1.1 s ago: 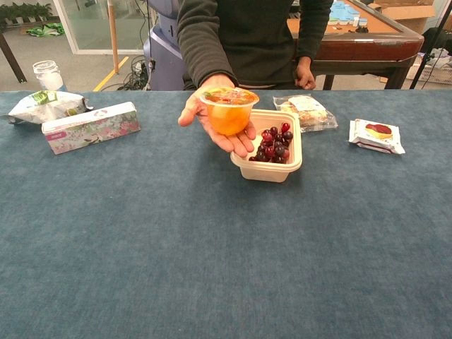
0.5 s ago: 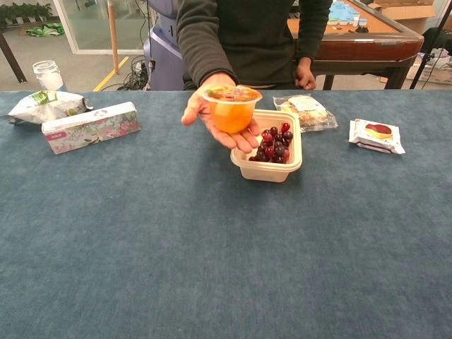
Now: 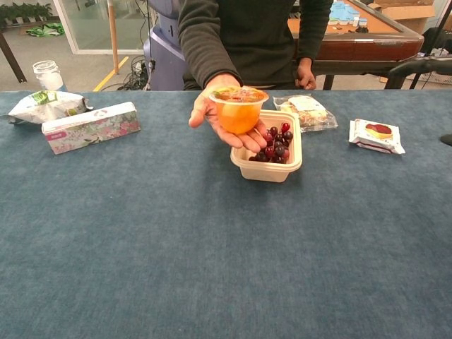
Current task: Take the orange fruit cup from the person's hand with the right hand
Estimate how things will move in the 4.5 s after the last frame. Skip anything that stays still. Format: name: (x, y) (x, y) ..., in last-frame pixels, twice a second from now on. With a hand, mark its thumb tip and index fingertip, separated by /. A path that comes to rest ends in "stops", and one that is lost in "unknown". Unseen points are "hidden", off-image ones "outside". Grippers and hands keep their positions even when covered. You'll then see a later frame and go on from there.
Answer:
orange fruit cup: (238, 109) (238, 109) (233, 106) (229, 100) (245, 86) (301, 86) (376, 97) (364, 148) (357, 169) (356, 172)
human hand on the left: (193, 124)/(239, 146) (189, 125)/(238, 147) (182, 123)/(234, 145) (181, 122)/(232, 137) (188, 114)/(242, 123) (191, 109)/(248, 119) (190, 109)/(246, 121) (184, 111)/(238, 127) (182, 112)/(233, 129) (179, 113)/(229, 129)
right robot hand: (441, 139)/(389, 74) (314, 132)/(267, 64) (252, 126)/(215, 67) (224, 117)/(198, 78) (227, 94)/(213, 75) (279, 92)/(268, 80) (354, 106)/(341, 95) (345, 157)/(334, 146) (353, 170)/(319, 134) (432, 123)/(389, 75)

